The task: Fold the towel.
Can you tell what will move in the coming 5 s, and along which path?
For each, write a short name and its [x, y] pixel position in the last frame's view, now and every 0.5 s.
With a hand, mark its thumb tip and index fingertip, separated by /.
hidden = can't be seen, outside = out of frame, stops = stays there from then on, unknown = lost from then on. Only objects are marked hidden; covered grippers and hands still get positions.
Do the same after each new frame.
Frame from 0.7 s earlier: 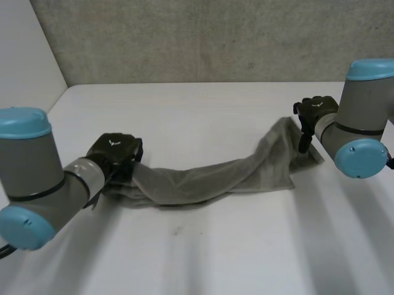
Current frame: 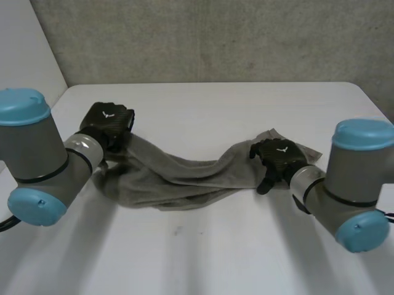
gray towel: [200, 173] [203, 178] [207, 184] [203, 118] [199, 103] [205, 161] [211, 178] [215, 188] [213, 174] [215, 170] [215, 170]
left robot hand: [123, 140]/[129, 130] [123, 150]/[128, 141] [122, 161]/[128, 152] [119, 104]/[123, 96] [121, 122]/[127, 115] [121, 185]/[128, 177] [98, 205]/[107, 196] [86, 206]/[95, 198] [114, 144]/[121, 136] [127, 130]/[135, 118] [115, 140]/[131, 101]
right robot hand: [261, 191]/[252, 156] [271, 181]/[262, 157] [281, 171]/[273, 158] [286, 104]/[282, 95] [290, 126]/[284, 117] [298, 189]/[291, 181] [315, 210]/[307, 202] [326, 211]/[317, 203] [311, 153]/[302, 140] [314, 151]/[300, 114] [335, 156]/[321, 106]

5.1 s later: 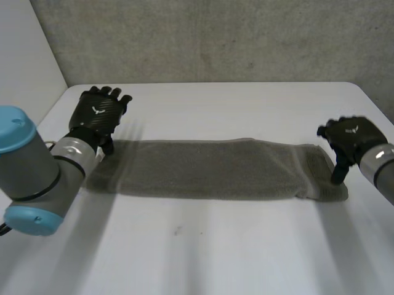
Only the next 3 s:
gray towel: [215, 170] [215, 170] [219, 172] [223, 175] [227, 177] [225, 179] [223, 181]
left robot hand: [108, 152]/[129, 98] [111, 163]/[128, 107] [112, 163]/[129, 106] [113, 163]/[131, 104] [113, 163]/[132, 103] [138, 182]/[157, 125] [163, 202]/[183, 147]
right robot hand: [336, 181]/[319, 132] [331, 198]/[324, 172] [281, 194]/[273, 171] [231, 191]/[222, 170] [182, 187]/[172, 169] [229, 174]/[219, 155] [277, 161]/[266, 141]

